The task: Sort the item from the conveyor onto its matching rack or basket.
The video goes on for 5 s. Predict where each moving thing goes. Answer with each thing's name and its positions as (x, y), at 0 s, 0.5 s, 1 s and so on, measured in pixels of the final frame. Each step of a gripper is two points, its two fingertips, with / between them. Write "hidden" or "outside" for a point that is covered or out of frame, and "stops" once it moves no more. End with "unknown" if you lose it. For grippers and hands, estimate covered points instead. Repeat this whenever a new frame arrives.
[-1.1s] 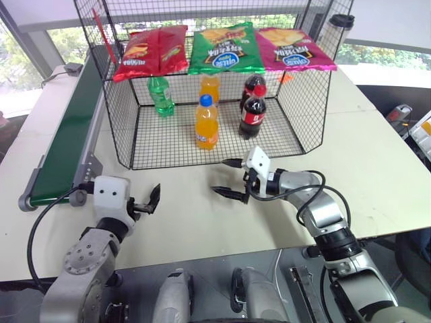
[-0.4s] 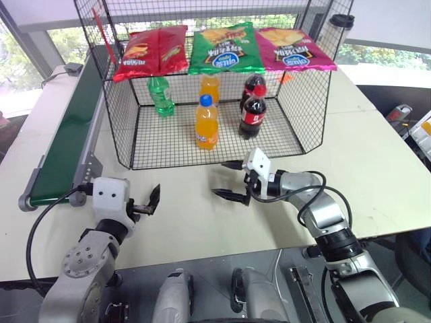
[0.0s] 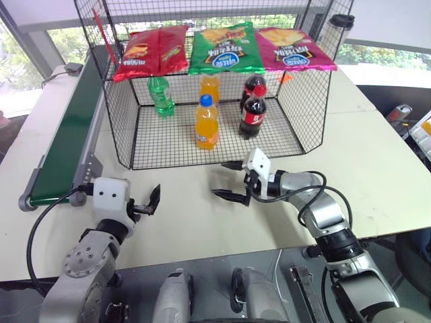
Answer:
green soda bottle with yellow cap: hidden hidden (76, 55) (71, 70) (60, 90) (46, 120) (32, 150) (22, 172) (13, 157) (81, 128) (135, 127)
left gripper: (115, 185)/(160, 184) (88, 180)/(136, 177) (45, 176)/(97, 171) (20, 194)/(71, 184) (16, 192)/(66, 184) (13, 184)/(63, 176) (10, 175)/(60, 169) (13, 174)/(48, 164) (4, 162)/(42, 149) (76, 134)/(117, 131) (128, 132)/(158, 131)
right gripper: (221, 164)/(211, 190) (220, 166)/(211, 192) (219, 167)/(210, 193) (219, 167)/(210, 193) (219, 167)/(209, 193) (216, 170)/(209, 199) (213, 174)/(208, 204) (211, 172)/(207, 203) (213, 171)/(207, 202) (220, 162)/(210, 188) (227, 155)/(214, 179)

